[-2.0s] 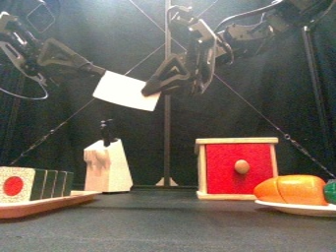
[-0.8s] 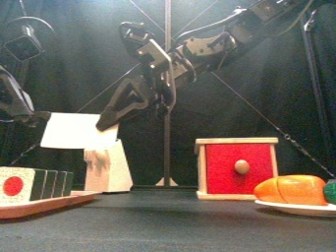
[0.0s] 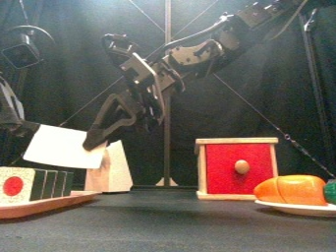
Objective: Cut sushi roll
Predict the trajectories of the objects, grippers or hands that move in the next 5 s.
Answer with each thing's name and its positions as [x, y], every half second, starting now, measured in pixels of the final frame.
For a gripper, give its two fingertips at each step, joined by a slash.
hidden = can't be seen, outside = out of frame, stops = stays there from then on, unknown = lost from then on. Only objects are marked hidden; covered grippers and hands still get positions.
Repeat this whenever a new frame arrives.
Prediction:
toy cleaver with white blade and black handle: [60, 144] [59, 146] [58, 147] [62, 149] [62, 149] [62, 149] [60, 148] [60, 150] [60, 151] [59, 152] [57, 151]
toy sushi roll: [34, 185] [34, 185] [34, 185] [34, 185] [34, 185] [34, 185] [34, 185] [33, 186] [32, 186] [30, 186] [27, 186]
left gripper: [20, 127]/[25, 131] [19, 128]/[25, 132] [18, 129]/[24, 133] [22, 131]/[28, 135] [23, 131]/[28, 135] [23, 130]/[28, 135] [21, 129]/[27, 134] [16, 135]/[23, 139] [11, 141]/[19, 144] [7, 144]/[17, 146] [5, 141]/[15, 143]

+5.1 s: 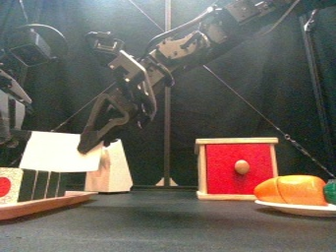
toy cleaver with white blade and black handle: [56, 150] [56, 148] [55, 147] [54, 148] [53, 149] [54, 150] [55, 150] [57, 151] [58, 156] [57, 163] [56, 169]
left gripper: [5, 141]/[15, 143] [7, 135]/[17, 137] [8, 132]/[18, 134] [4, 137]/[14, 139] [3, 139]/[13, 141] [3, 140]/[13, 142] [5, 141]/[14, 143] [7, 142]/[17, 143] [5, 149]/[14, 151] [3, 154]/[12, 156] [1, 160]/[11, 161]
right gripper: [79, 152]/[83, 149] [78, 151]/[82, 149] [77, 151]/[81, 148] [76, 150]/[81, 147] [76, 150]/[81, 147] [77, 151]/[81, 148] [78, 151]/[82, 148] [79, 152]/[83, 149] [80, 155]/[84, 152] [78, 161]/[83, 159] [77, 168]/[81, 166]

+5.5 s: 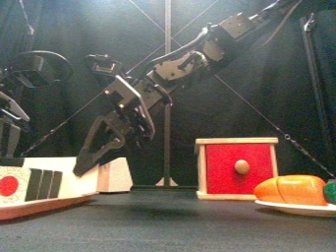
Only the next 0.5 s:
toy cleaver with white blade and black handle: [55, 175] [62, 175]
left gripper: [0, 165]/[9, 166] [9, 165]/[20, 166]
right gripper: [75, 175]/[79, 172] [83, 174]/[88, 172]

